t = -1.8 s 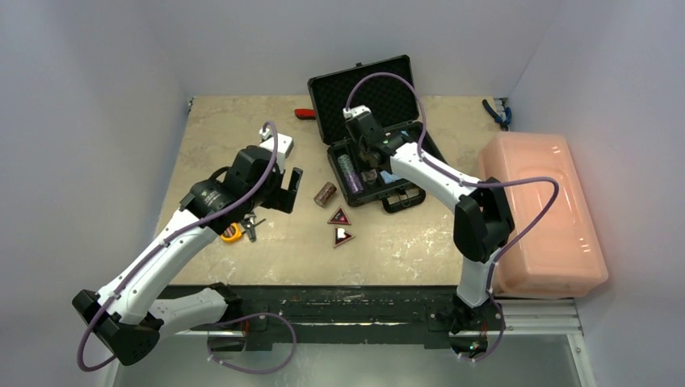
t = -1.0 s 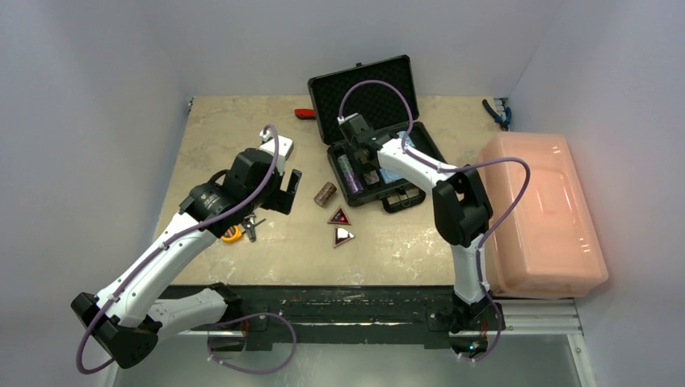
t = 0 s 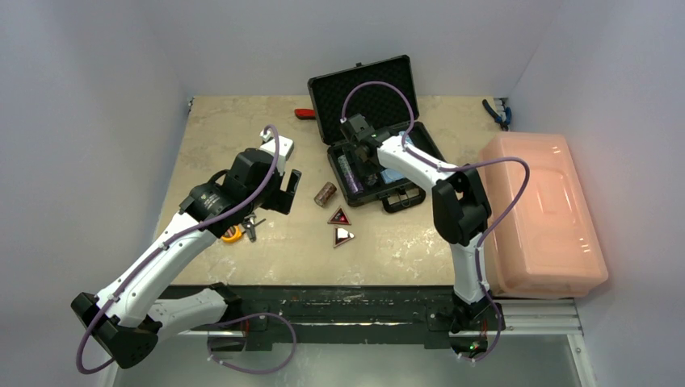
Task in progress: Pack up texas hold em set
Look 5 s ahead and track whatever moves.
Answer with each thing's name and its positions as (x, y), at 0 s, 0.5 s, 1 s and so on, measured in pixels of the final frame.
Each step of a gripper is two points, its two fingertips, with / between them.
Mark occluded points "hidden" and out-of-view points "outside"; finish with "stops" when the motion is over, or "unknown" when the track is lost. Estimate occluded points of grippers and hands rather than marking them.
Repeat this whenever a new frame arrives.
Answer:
robot's left gripper: (262, 185)/(291, 196) (262, 185)/(290, 196) (262, 185)/(290, 196) (262, 185)/(290, 196) (263, 185)/(290, 196) (263, 185)/(290, 196) (263, 185)/(290, 196) (264, 185)/(291, 197) (270, 188)/(296, 201) (285, 188)/(310, 202) (295, 186)/(321, 197)
robot's right gripper: (363, 176)/(379, 168) (355, 158)/(368, 152) (354, 157)/(361, 154) (357, 155)/(361, 154) (359, 159)/(363, 158) (360, 161)/(363, 160) (363, 165)/(366, 164) (360, 163)/(371, 159) (360, 162)/(387, 155) (367, 185)/(396, 180) (372, 194)/(399, 190)

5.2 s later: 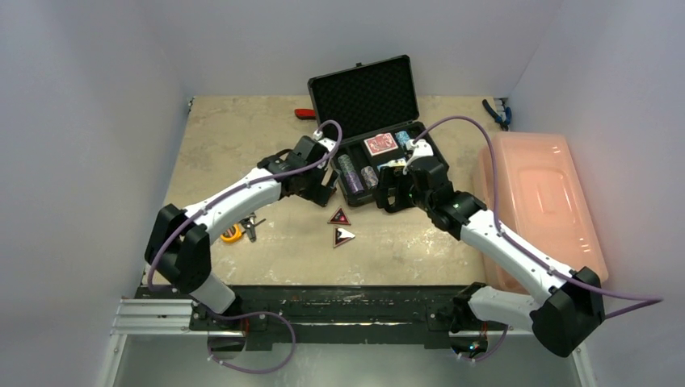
brown poker chip stack: hidden (325, 193) (325, 193) (325, 194) (323, 198) (327, 194) (337, 194) (347, 196) (356, 197) (363, 198) (364, 197)
robot's left gripper: (301, 188)/(326, 199) (314, 191)/(332, 203) (318, 192)/(332, 201) (321, 196)/(330, 202) (321, 198)/(329, 204) (319, 200)/(327, 205) (329, 199)/(338, 205) (339, 202)/(347, 208) (348, 202)/(356, 208) (356, 199)/(364, 205) (358, 197)/(367, 203)
robot's right gripper: (373, 193)/(401, 189) (375, 194)/(403, 190) (374, 195)/(402, 191) (372, 195)/(399, 190) (370, 194)/(396, 190) (371, 183)/(396, 184) (365, 181)/(387, 186) (358, 182)/(377, 190) (353, 182)/(368, 190) stops

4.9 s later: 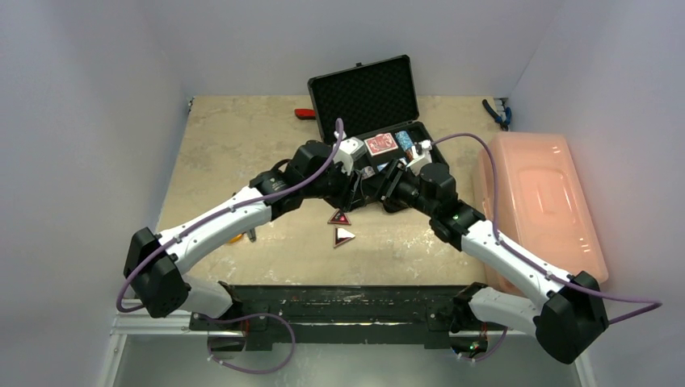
brown poker chip stack: (364, 197) (364, 197) (365, 201) (365, 190) (366, 173) (362, 159) stops
robot's left gripper: (358, 196)/(366, 202) (359, 196)/(367, 202) (350, 187)/(371, 201) (320, 183)/(348, 198) (255, 180)/(291, 193) (237, 187)/(272, 197) (247, 189)/(280, 199) stops
robot's right gripper: (355, 185)/(364, 190) (355, 185)/(362, 189) (358, 187)/(366, 191) (362, 179)/(371, 181) (361, 161)/(373, 161) (354, 146)/(366, 143) (343, 141)/(354, 137) (349, 148)/(360, 142) (353, 156)/(364, 150) (354, 157)/(365, 151) (353, 157)/(371, 148)

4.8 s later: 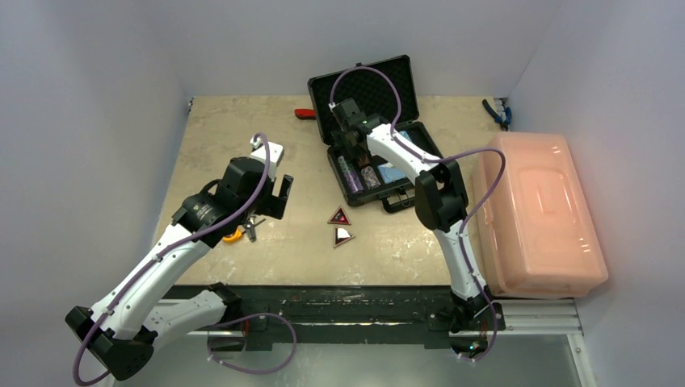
robot's right gripper: (352, 157)/(369, 149) (354, 152)/(369, 146) (351, 135)/(362, 131) (349, 140)/(359, 137) (351, 143)/(357, 141) (354, 148)/(360, 146) (353, 151)/(367, 147) (369, 129)/(394, 125) (413, 131)/(436, 132) (427, 147)/(447, 150) (436, 150)/(447, 152)

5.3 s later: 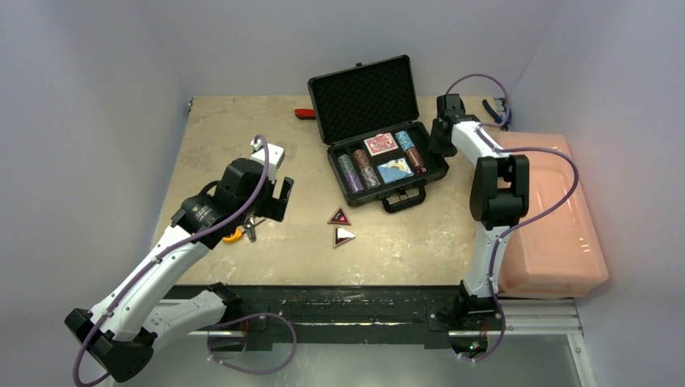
black poker case: (376, 133) (376, 133) (362, 138) (348, 139) (336, 140) stops
brown poker chip stack: (362, 159) (362, 159) (343, 160) (326, 160) (312, 160) stops
dark grey poker chip stack: (369, 176) (369, 176) (348, 179) (328, 180) (313, 180) stops
red and black triangular marker: (339, 218) (339, 218) (335, 218) (324, 218) (312, 218) stops
robot's right gripper: (434, 152)/(443, 154) (433, 153)/(440, 154) (418, 165)/(423, 165) (388, 174)/(392, 174) (375, 181)/(393, 180) (361, 184)/(390, 183) (335, 215)/(363, 212) (328, 237)/(356, 233) (330, 237)/(357, 235) (332, 237)/(354, 234) (329, 237)/(348, 234)

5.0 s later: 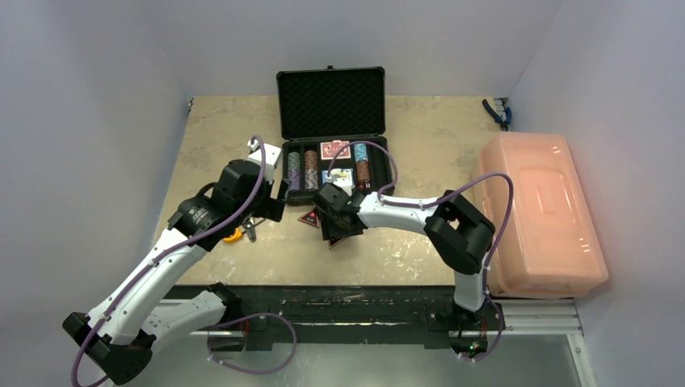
shiny triangular marker: (337, 237) (331, 245) (325, 238) (324, 215) (348, 180) (363, 159) (366, 157) (372, 156) stops
robot's left gripper: (252, 191)/(282, 202) (251, 191)/(282, 202) (244, 190)/(275, 200) (228, 187)/(262, 194) stops
robot's right gripper: (329, 237)/(347, 234) (322, 244)/(341, 239) (316, 238)/(335, 233) (309, 219)/(329, 215) (343, 172)/(361, 175) (358, 154)/(374, 160) (361, 149)/(375, 158) (367, 148)/(379, 159) (371, 149)/(381, 161) (371, 148)/(381, 163) (370, 143)/(382, 163)

